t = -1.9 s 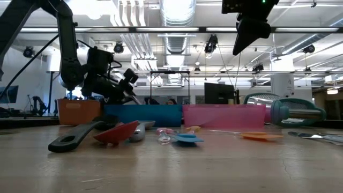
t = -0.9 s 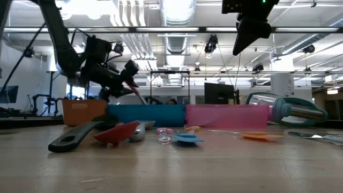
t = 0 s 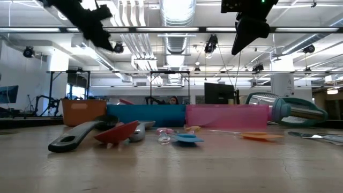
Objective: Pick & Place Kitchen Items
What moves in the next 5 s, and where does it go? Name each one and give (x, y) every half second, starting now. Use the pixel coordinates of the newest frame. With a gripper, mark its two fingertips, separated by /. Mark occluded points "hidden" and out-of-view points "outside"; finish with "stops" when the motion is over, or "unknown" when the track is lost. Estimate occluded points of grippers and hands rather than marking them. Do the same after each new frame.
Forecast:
orange spatula with clear handle: (250, 135) (250, 135) (250, 135) (250, 135) (250, 135) (247, 135) (242, 136) (243, 136) (243, 136) (247, 133) (246, 102)
robot's left gripper: (110, 48)/(113, 51) (105, 20)/(105, 20) (98, 54)/(92, 57) (104, 67)/(99, 73) (113, 62)/(110, 68) (109, 73)/(106, 79) stops
robot's right gripper: (233, 54)/(233, 53) (233, 54)/(233, 53) (225, 52)/(225, 51) (231, 61)/(230, 63) (268, 98)/(265, 100) (272, 140)/(269, 139) (240, 83)/(237, 84) (255, 98)/(239, 99) (251, 133)/(231, 130) (250, 152)/(239, 148) (235, 105)/(235, 105)

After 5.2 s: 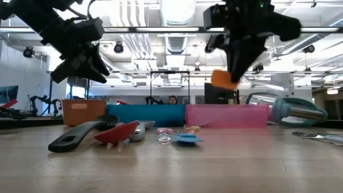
orange spatula with clear handle: (243, 82) (236, 69) (228, 55) (218, 56) (211, 81) (209, 98) (213, 109) (216, 117) (217, 122) stops
robot's left gripper: (108, 74)/(105, 80) (108, 73)/(105, 80) (117, 66)/(114, 71) (130, 44)/(128, 45) (128, 35)/(128, 35) (128, 36)/(128, 36) (128, 36)/(128, 36) (128, 35)/(129, 35) (128, 35)/(129, 35) (128, 35)/(129, 35) (127, 37)/(128, 39)
robot's right gripper: (232, 83)/(231, 83) (224, 52)/(224, 52) (220, 56)/(220, 56) (210, 56)/(210, 56) (206, 82)/(205, 82) (202, 103)/(202, 103) (213, 108)/(213, 108) (226, 120)/(226, 120) (229, 120)/(225, 119) (228, 108)/(224, 106) (219, 79)/(219, 78)

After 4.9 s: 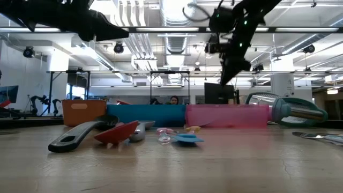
robot's left gripper: (128, 35)/(128, 37) (123, 41)/(125, 44) (103, 65)/(104, 68) (51, 76)/(53, 77) (53, 79)/(54, 82) stops
robot's right gripper: (221, 86)/(221, 85) (217, 56)/(217, 56) (217, 49)/(217, 50) (216, 54)/(215, 54) (214, 52)/(213, 52) (237, 65)/(237, 65) (280, 70)/(280, 70) (338, 77)/(338, 77) outside outside outside

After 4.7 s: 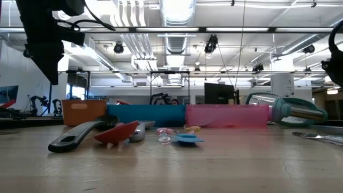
cream-handled knife: (335, 130) (334, 131) (332, 130) (330, 119) (318, 92) (257, 56) (216, 26) (207, 23) (203, 18) (204, 6) (204, 3)
robot's left gripper: (55, 81)/(56, 83) (56, 81)/(57, 83) (57, 81)/(57, 83) (57, 81)/(57, 83) (57, 81)/(58, 83) (58, 82)/(60, 83) (65, 82)/(67, 83) (66, 82)/(67, 83) (88, 86)/(92, 87) (142, 35)/(144, 30) (180, 31)/(180, 26)
robot's right gripper: outside outside outside outside (319, 95)/(321, 96) (254, 56)/(254, 58) (209, 26)/(210, 28) (201, 22)/(201, 24) (200, 13)/(200, 15) outside outside

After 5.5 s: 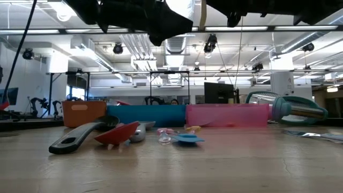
cream-handled knife: (204, 6) (203, 7) (203, 7) (203, 7) (202, 7) (197, 7) (171, 11) (133, 29) (116, 57) (106, 82) (98, 96)
robot's left gripper: (191, 29)/(192, 24) (192, 23)/(194, 13) (192, 24)/(195, 14) (200, 18)/(201, 8) (209, 21)/(211, 14) (206, 22)/(207, 18) (163, 35)/(165, 34) (116, 51)/(118, 51) (101, 80)/(103, 81) (89, 102)/(91, 102) (85, 117)/(88, 117)
robot's right gripper: outside outside/(201, 1) outside/(201, 1) outside/(201, 1) outside/(201, 1) (201, 0)/(201, 2) (201, 10)/(201, 18) (201, 15)/(202, 21) (201, 19)/(202, 25) stops

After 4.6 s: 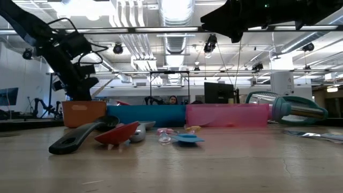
cream-handled knife: (103, 87) (96, 98) (91, 108) hidden hidden hidden hidden hidden hidden hidden hidden
robot's left gripper: (87, 105)/(89, 105) (85, 118)/(88, 118) (82, 116)/(90, 116) (84, 106)/(93, 106) (50, 83)/(58, 88) (40, 91)/(47, 97) (46, 98)/(54, 105) (44, 95)/(52, 101) (55, 88)/(64, 88) (86, 55)/(88, 43) (97, 46)/(93, 37)
robot's right gripper: (201, 21)/(202, 27) (201, 21)/(202, 27) (201, 22)/(202, 27) (201, 22)/(202, 27) (201, 24)/(202, 29) (201, 24)/(202, 29) (201, 26)/(202, 30) (201, 26)/(202, 30) (201, 26)/(202, 30) (201, 26)/(202, 30) (201, 29)/(202, 33)

